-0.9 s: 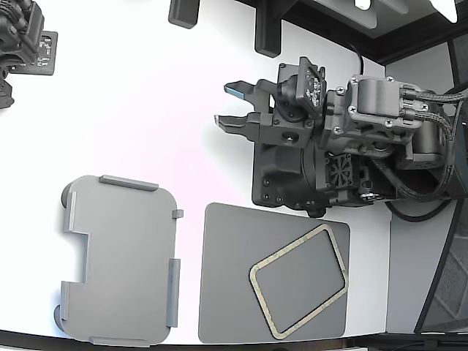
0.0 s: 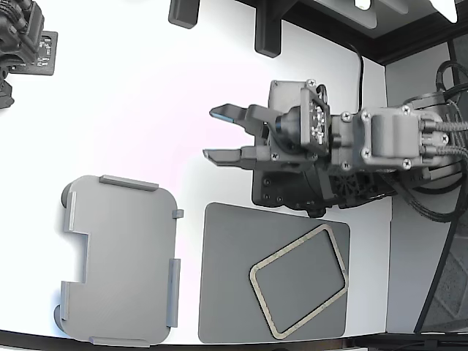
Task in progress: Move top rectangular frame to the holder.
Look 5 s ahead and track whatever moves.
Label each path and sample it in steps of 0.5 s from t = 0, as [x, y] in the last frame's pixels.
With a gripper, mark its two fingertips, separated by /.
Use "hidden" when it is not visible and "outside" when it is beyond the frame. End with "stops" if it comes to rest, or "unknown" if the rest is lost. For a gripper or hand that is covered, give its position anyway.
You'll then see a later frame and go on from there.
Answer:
beige rectangular frame: [300, 281] [300, 281] [300, 281] [300, 281] [300, 281] [300, 281] [300, 281] [301, 284] [309, 304] [186, 294] [157, 282]
right gripper: [210, 113]/[204, 153] [233, 261]/[230, 224] [263, 283]/[261, 252] [276, 279]/[271, 253] [275, 276]/[270, 250] [275, 272]/[269, 249] [276, 266]/[269, 251] [276, 261]/[273, 256] [292, 271]/[290, 267] [215, 250]/[214, 255] [191, 245]/[190, 249]

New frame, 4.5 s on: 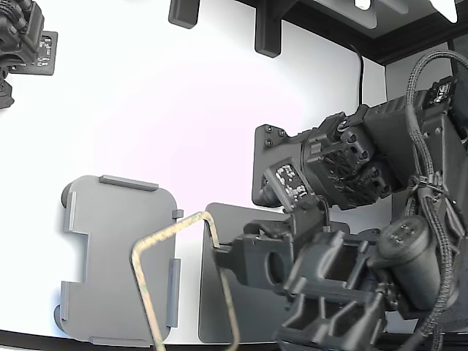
beige rectangular frame: [186, 294] [157, 282] [128, 271] [120, 264] [126, 261] [126, 260] [123, 261] stops
right gripper: [215, 250]/[214, 255] [191, 245]/[190, 249] [167, 239]/[165, 244] [160, 235]/[159, 240] [166, 233]/[164, 237] [166, 233]/[164, 238] [162, 229]/[157, 236] [194, 166]/[177, 185] [233, 78]/[225, 113] [227, 91]/[218, 125] [226, 86]/[216, 118]

